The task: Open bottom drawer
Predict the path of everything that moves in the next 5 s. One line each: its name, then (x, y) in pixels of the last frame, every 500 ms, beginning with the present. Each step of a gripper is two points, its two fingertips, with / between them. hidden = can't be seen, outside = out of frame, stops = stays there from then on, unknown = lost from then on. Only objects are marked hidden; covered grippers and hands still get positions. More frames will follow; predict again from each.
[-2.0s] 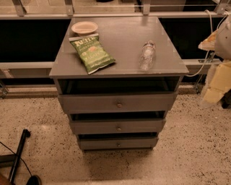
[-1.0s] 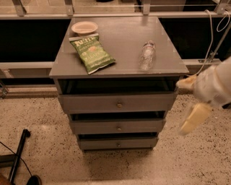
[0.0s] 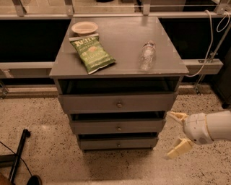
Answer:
robot gripper: (167, 113)/(165, 158) (160, 115)/(154, 157) (156, 118)/(149, 159) (153, 119)/(150, 158) (154, 120)/(153, 155) (161, 122)/(161, 158) (160, 126)/(161, 160) (155, 134)/(155, 166) (148, 137)/(148, 168) (142, 137)/(143, 166) (138, 136)/(139, 164)

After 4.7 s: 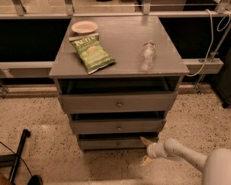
robot gripper: (140, 137)/(141, 165) (137, 135)/(138, 163) (133, 134)/(135, 161) (133, 134)/(133, 155) (133, 138)/(133, 152) (134, 143)/(134, 151) (135, 148)/(135, 150) (136, 146)/(136, 152) (136, 139)/(137, 158) (137, 134)/(138, 162) (136, 133)/(138, 161)

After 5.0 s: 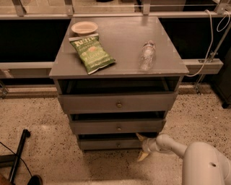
robot gripper: (136, 133)/(138, 161) (134, 135)/(136, 158) (134, 136)/(135, 152) (133, 137)/(134, 147) (133, 139)/(133, 145) (133, 139)/(133, 145) (133, 140)/(135, 151) (133, 137)/(137, 158) (134, 135)/(137, 159) (134, 136)/(137, 157) (134, 138)/(136, 154)

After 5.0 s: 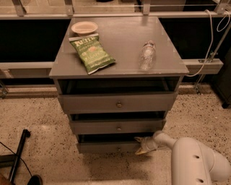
gray drawer with round knob: (118, 145) (118, 147) (118, 148) (118, 149) (118, 149) (118, 149) (118, 151) stops
robot gripper: (134, 138)/(136, 154) (135, 143)/(136, 154) (135, 142)/(138, 159) (136, 139)/(140, 165) (136, 139)/(141, 168) (136, 143)/(141, 168) (137, 151)/(138, 165) (137, 153)/(139, 164) (137, 153)/(138, 164) (137, 150)/(142, 172) (136, 146)/(143, 174)

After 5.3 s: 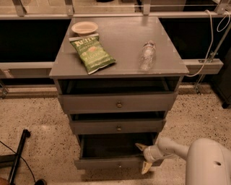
robot gripper: (135, 144)/(142, 174) (137, 140)/(143, 171) (138, 137)/(143, 167) (137, 139)/(140, 159) (137, 142)/(138, 153) (139, 143)/(140, 153) (141, 144)/(141, 151) (142, 148)/(142, 150) (143, 150)/(143, 152) (141, 153)/(142, 155) (141, 154)/(141, 156)

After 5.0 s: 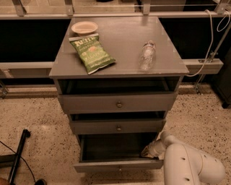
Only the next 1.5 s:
gray drawer with round knob: (119, 154) (119, 157) (120, 160) (120, 162)
robot gripper: (141, 154)/(141, 156) (140, 162)/(140, 164) (139, 159)/(141, 169) (139, 152)/(143, 173)

